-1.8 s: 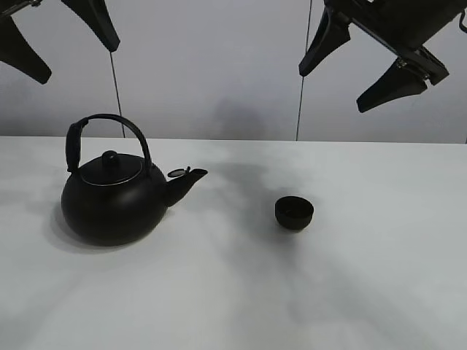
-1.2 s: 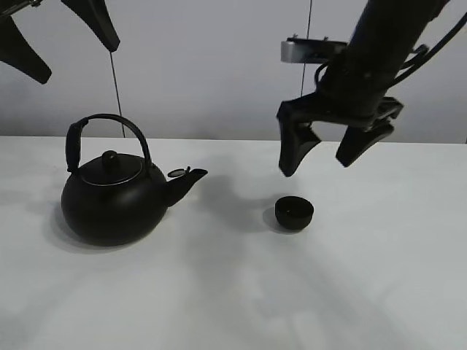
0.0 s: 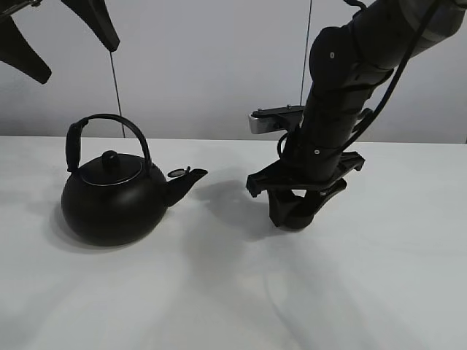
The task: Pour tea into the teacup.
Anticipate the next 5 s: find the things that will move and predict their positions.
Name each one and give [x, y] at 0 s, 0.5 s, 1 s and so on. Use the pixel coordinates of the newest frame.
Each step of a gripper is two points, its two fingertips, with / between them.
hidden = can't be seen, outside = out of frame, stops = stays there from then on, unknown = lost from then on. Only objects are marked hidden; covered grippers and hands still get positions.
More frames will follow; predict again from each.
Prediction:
small black teacup: [294, 213] [253, 214] [230, 217] [231, 224] stops
right gripper: [277, 225]/[310, 214] [234, 228]/[269, 213] [210, 233]/[244, 216] [213, 241]/[246, 223] [211, 249]/[250, 227] [235, 211]/[289, 189] [382, 158]/[439, 150] outside outside outside outside

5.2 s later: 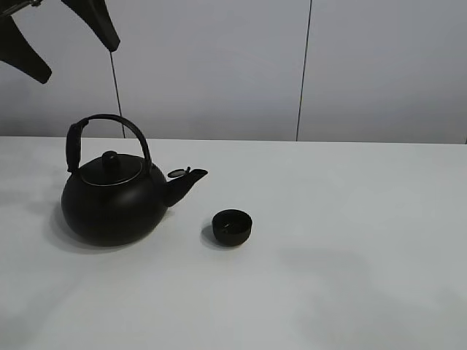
left gripper: [46, 81]/[115, 50] [47, 80]/[115, 48] outside [68, 94]/[48, 93] [80, 134]/[58, 132] [93, 157]/[69, 154] [100, 147]/[76, 145] [101, 143]/[79, 140] [98, 143]/[81, 139] [94, 143]/[85, 140] [94, 141]/[86, 137]

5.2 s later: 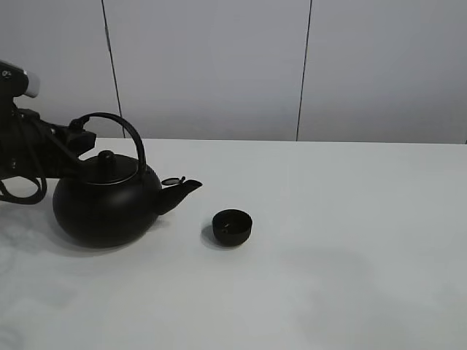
black teapot: [113, 194] [136, 190] [137, 182] [139, 179] [136, 167] [137, 166] [139, 175] [140, 177] [139, 170] [135, 167] [130, 177]
left gripper: [94, 140]/[87, 136] [121, 134]/[113, 130] [125, 125]/[117, 122] [127, 122]/[119, 118] [126, 111]/[118, 107] [127, 109]/[119, 106] [133, 116]/[125, 112] [134, 118]/[126, 114] [126, 115]/[118, 112] [115, 116]/[107, 112] [109, 125]/[101, 122]

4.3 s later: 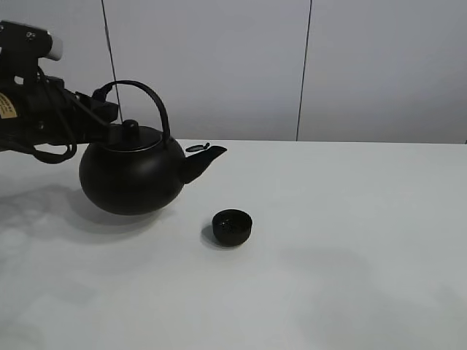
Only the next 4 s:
black teapot: [137, 162] [132, 173] [127, 183] [123, 193] [123, 197] [123, 202] stops
left gripper: [117, 112]/[109, 108] [111, 121]/[103, 118] [105, 131]/[97, 127] [101, 139]/[92, 135] [104, 142]/[90, 137] [105, 138]/[82, 134] [106, 121]/[82, 117] outside outside

